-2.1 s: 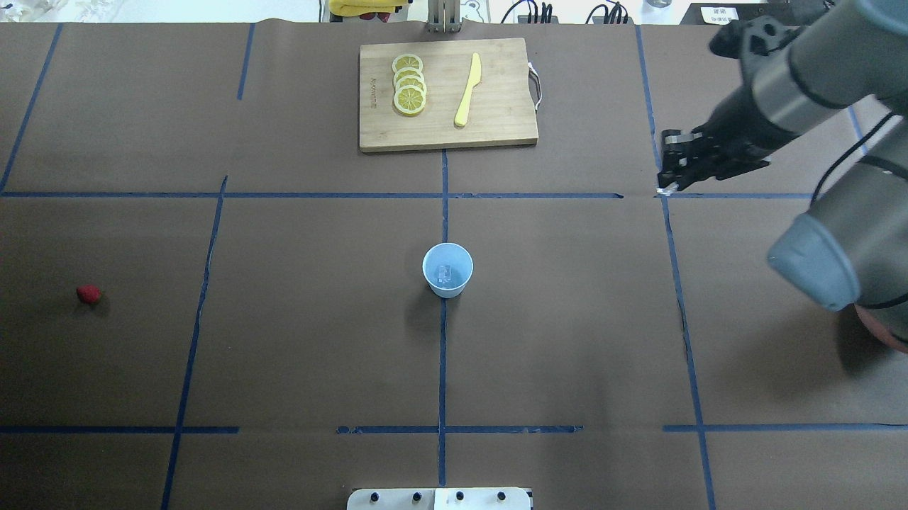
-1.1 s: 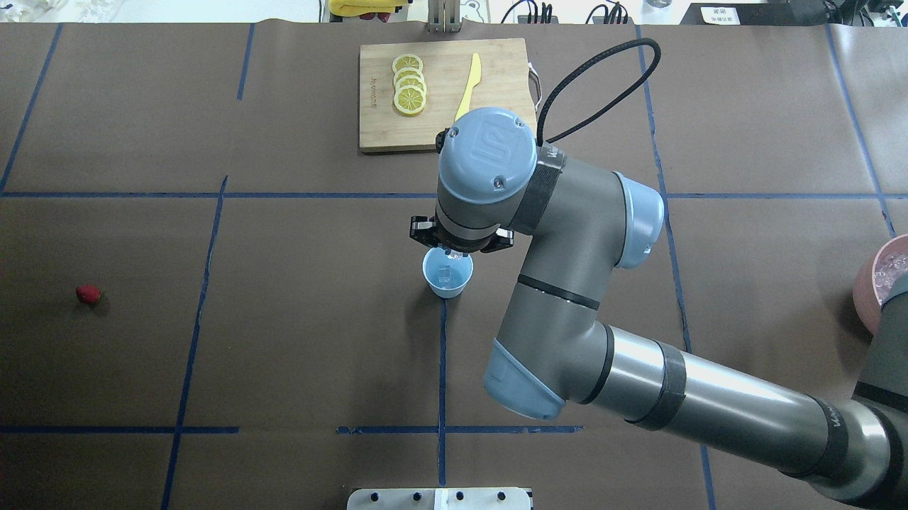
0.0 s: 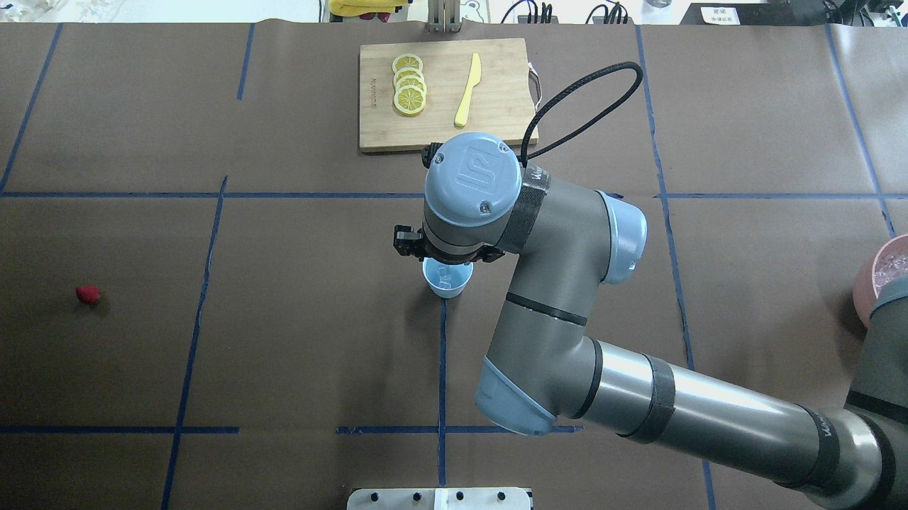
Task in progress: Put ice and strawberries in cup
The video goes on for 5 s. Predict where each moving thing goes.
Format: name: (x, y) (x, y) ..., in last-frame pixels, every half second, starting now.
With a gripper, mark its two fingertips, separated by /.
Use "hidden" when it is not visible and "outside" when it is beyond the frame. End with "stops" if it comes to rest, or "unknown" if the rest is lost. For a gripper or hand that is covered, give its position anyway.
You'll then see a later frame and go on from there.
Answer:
red strawberry: (89, 295) (89, 295) (89, 295) (89, 295) (89, 295) (89, 295) (89, 295) (89, 295) (90, 293) (93, 288) (146, 271)
robot's left gripper: outside outside outside (18, 255)/(73, 250) (53, 277)/(107, 272) (59, 292)/(112, 288) (62, 296)/(112, 293) (70, 296)/(108, 294) (78, 295)/(103, 293) (86, 288)/(103, 286) (128, 257)/(149, 254)
robot's right gripper: (428, 254)/(463, 257) (461, 207)/(522, 215) (610, 162)/(673, 164) (739, 156)/(802, 149) (795, 162)/(858, 152) (800, 163)/(863, 153) (798, 161)/(861, 151) (798, 161)/(861, 151) (797, 162)/(859, 152) (795, 164)/(857, 155) (837, 167)/(899, 157)

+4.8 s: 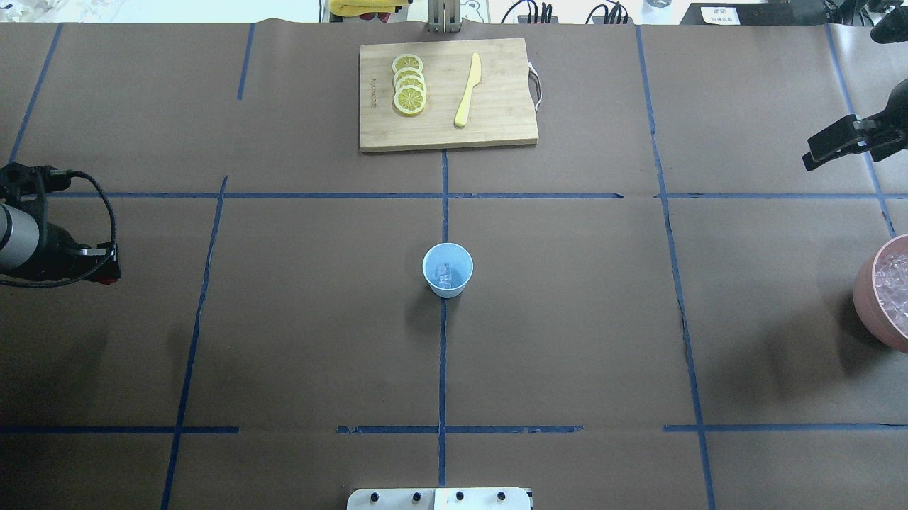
red strawberry: (105, 276) (235, 259) (346, 248) (410, 253) (444, 256) (447, 265) (441, 275) stops
robot's left gripper: (102, 273)/(121, 270) (222, 239)/(243, 235) (348, 248)/(368, 244) (409, 254)/(428, 250) (435, 257)/(453, 253) (425, 261)/(464, 254) (390, 251)/(449, 244) (267, 211)/(330, 215) (135, 167)/(200, 180) outside/(50, 149) outside
robot's right gripper: (812, 164)/(874, 155) (904, 177)/outside outside outside outside outside outside outside outside outside outside

